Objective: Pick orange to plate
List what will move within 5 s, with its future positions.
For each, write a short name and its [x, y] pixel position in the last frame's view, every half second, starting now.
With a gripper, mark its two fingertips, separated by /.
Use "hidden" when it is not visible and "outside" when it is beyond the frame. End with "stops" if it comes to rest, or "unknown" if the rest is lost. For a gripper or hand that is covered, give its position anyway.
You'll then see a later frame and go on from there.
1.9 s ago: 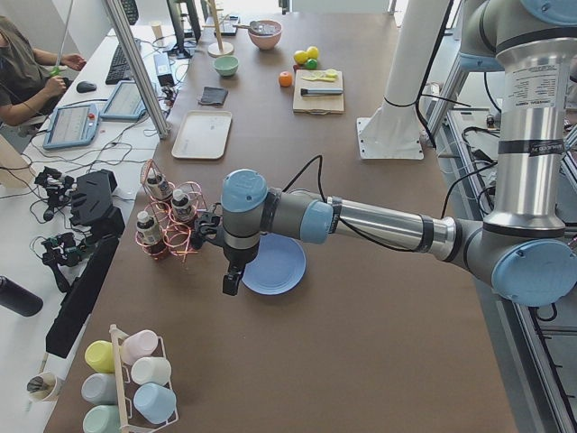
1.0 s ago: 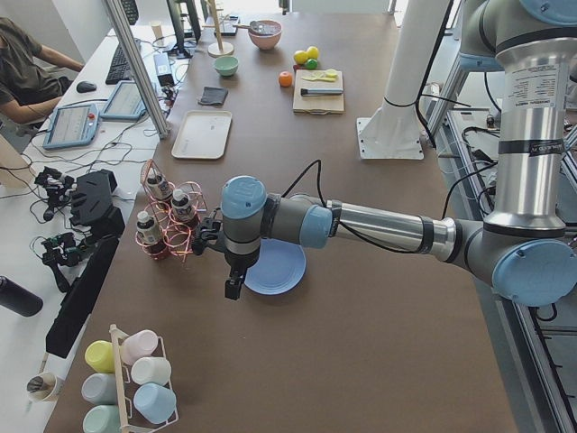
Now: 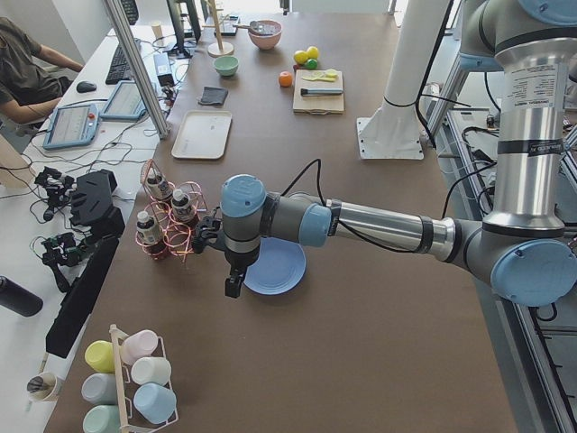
blue plate: [273, 264] [273, 264] [273, 264] [273, 264] [273, 264] [273, 264] [273, 264] [270, 263] [264, 251] [261, 219] [268, 173]
robot's left gripper: [236, 294]/[247, 264] [243, 302]/[254, 272] [246, 302]/[257, 272] [243, 307]/[254, 279] [246, 310]/[255, 283] [252, 304]/[260, 279] [254, 299]/[259, 281] [255, 300]/[259, 283] [255, 287]/[255, 286] [250, 238]/[250, 237] [264, 179]/[264, 179]
robot's right gripper: [284, 14]/[281, 7] [285, 14]/[281, 7] [285, 14]/[281, 7] [284, 15]/[280, 9] [284, 18]/[279, 12] [285, 21]/[280, 14] [284, 23]/[278, 16] [283, 23]/[278, 17] [283, 23]/[277, 16] [282, 24]/[275, 18] [275, 36]/[270, 29]

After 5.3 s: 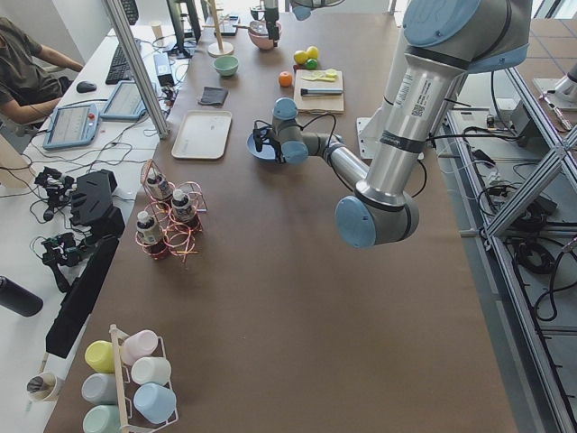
blue plate: [272, 144] [274, 139] [276, 133] stops
orange: [286, 79] [286, 79] [286, 79] [286, 80] [285, 81] [284, 82] [284, 98] [284, 117] [284, 125] stops
robot's left gripper: [277, 161]/[277, 160] [283, 149]/[283, 148] [282, 148]/[281, 145] [284, 153]/[280, 137] [283, 152]/[279, 136] [266, 159]/[264, 140] [254, 189]/[255, 169] [252, 204]/[253, 183] [251, 204]/[253, 184] [251, 204]/[252, 183] [235, 221]/[239, 197]
robot's right gripper: [274, 46]/[270, 39] [277, 63]/[274, 55] [279, 77]/[276, 68] [283, 83]/[280, 74] [284, 84]/[281, 76] [283, 84]/[279, 77] [284, 112]/[282, 103] [281, 129]/[280, 119] [281, 132]/[280, 122] [282, 131]/[280, 120] [275, 99]/[275, 89]

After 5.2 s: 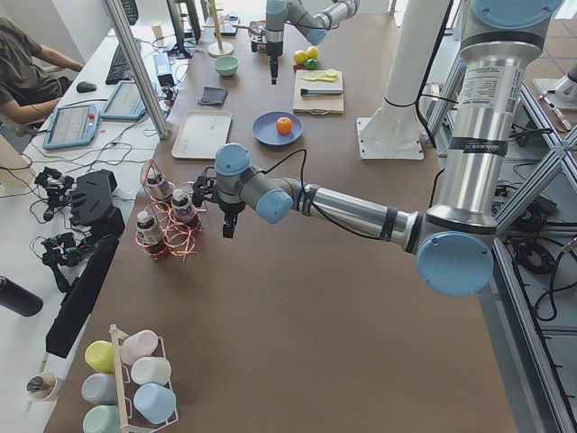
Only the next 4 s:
robot's left gripper: [230, 234]/[235, 210] [222, 282]/[234, 255] [235, 307]/[247, 276] [234, 308]/[247, 276] [236, 309]/[248, 277] [236, 310]/[249, 278] [238, 311]/[250, 280] [241, 313]/[252, 281] [242, 314]/[254, 282]
robot's right gripper: [273, 85]/[272, 75] [274, 47]/[270, 38] [282, 16]/[276, 9] [285, 7]/[280, 0] stops

